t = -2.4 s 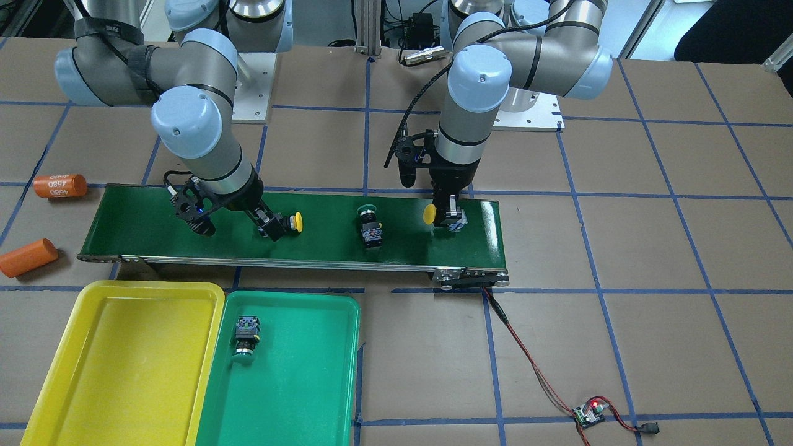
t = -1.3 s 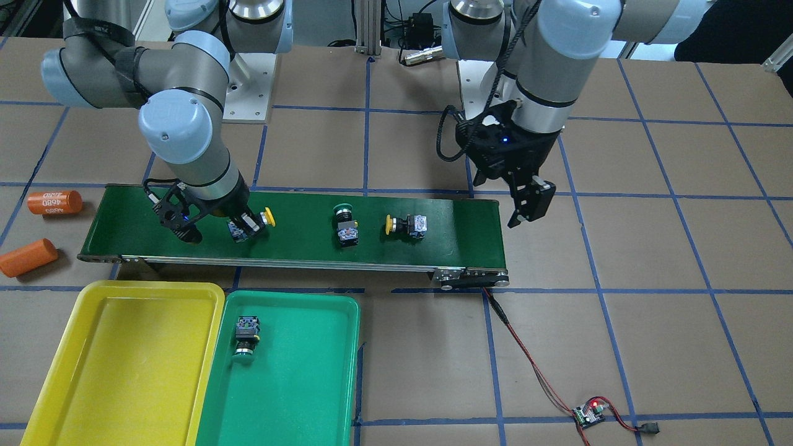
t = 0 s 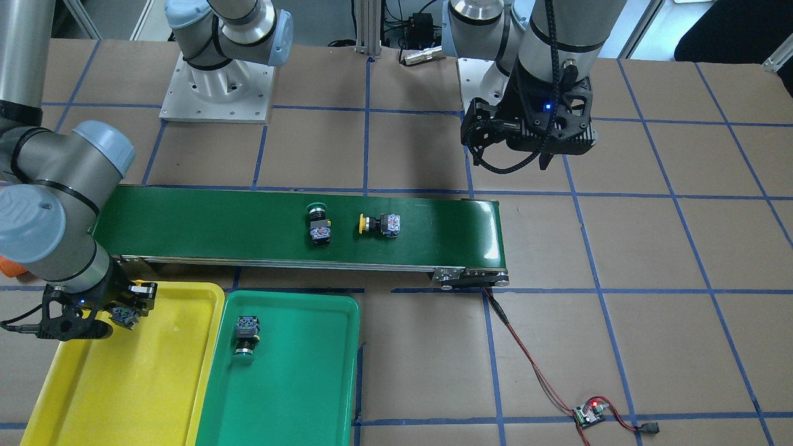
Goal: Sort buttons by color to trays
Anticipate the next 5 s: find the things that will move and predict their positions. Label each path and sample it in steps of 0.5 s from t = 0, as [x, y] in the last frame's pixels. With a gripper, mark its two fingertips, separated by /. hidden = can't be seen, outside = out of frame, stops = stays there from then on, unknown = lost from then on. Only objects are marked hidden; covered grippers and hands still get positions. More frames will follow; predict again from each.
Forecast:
green-capped push button: [318, 224] [308, 224] [297, 223] [287, 223] [277, 224] [267, 224] [255, 228] [240, 235] [225, 242] [242, 276] [260, 311]
yellow-capped push button: [380, 224] [370, 224] [359, 224] [349, 224] [339, 224] [329, 223] [319, 223] [309, 222] [299, 222] [290, 221] [280, 221]
robot's left gripper: [537, 166]/[477, 161] [537, 162]/[477, 154] [564, 159]/[504, 157] [573, 154]/[511, 148] [587, 162]/[529, 155] [588, 163]/[527, 158] [598, 169]/[536, 166] [600, 171]/[537, 168] [601, 167]/[537, 163] [601, 154]/[538, 150] [605, 146]/[541, 142]
robot's right gripper: [145, 310]/[121, 310] [140, 324]/[115, 328] [149, 318]/[95, 326] [188, 270]/[136, 279] [243, 231]/[194, 239] [267, 215]/[221, 221] [275, 210]/[230, 214] [263, 213]/[238, 214] [238, 229]/[221, 229] [231, 266]/[212, 267] [264, 307]/[246, 308]

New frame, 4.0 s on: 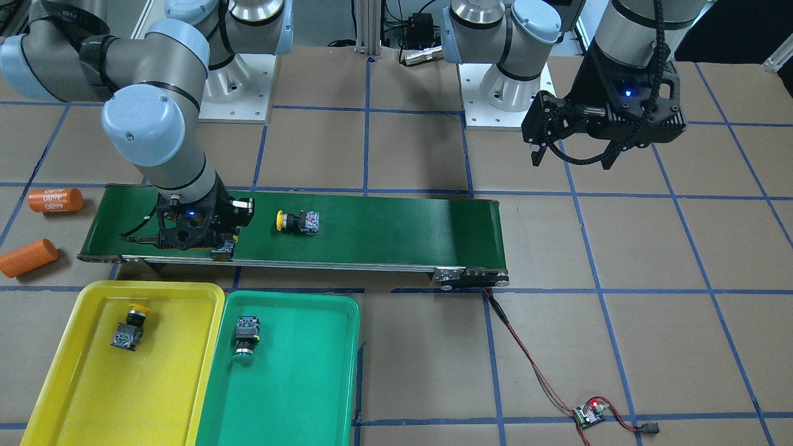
green-capped push button: [224, 243] [243, 278] [261, 313] [278, 343] stops
yellow-capped push button: [299, 222] [289, 221] [280, 221] [270, 220] [260, 220] [250, 219] [240, 219] [231, 219] [222, 219] [214, 219] [205, 219]
robot's left gripper: [601, 166]/[537, 163] [601, 153]/[538, 149] [605, 146]/[541, 142] [604, 147]/[541, 144] [604, 148]/[541, 146] [604, 153]/[542, 150] stops
robot's right gripper: [237, 230]/[219, 230] [232, 269]/[213, 269] [266, 308]/[247, 309] [285, 323]/[259, 324] [266, 298]/[216, 298] [234, 247]/[189, 230] [233, 225]/[203, 193] [223, 222]/[201, 188] [219, 224]/[199, 189] [218, 230]/[199, 196] [211, 235]/[194, 210]

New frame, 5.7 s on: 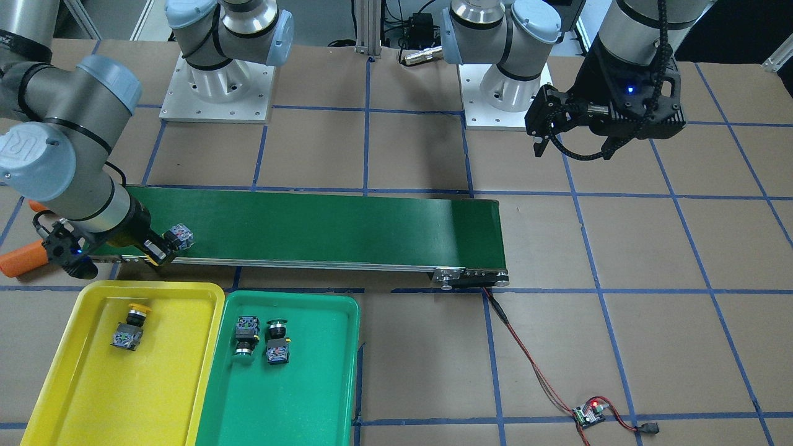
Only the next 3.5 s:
yellow-capped push button: [172, 243] [159, 311] [151, 366] [157, 378] stops
robot's right gripper: [171, 259]/[160, 248] [138, 332]/[125, 321] [157, 380]/[140, 370] [171, 374]/[127, 355] [191, 292]/[138, 281] [235, 182]/[175, 180] [224, 115]/[163, 118] [222, 113]/[161, 116]

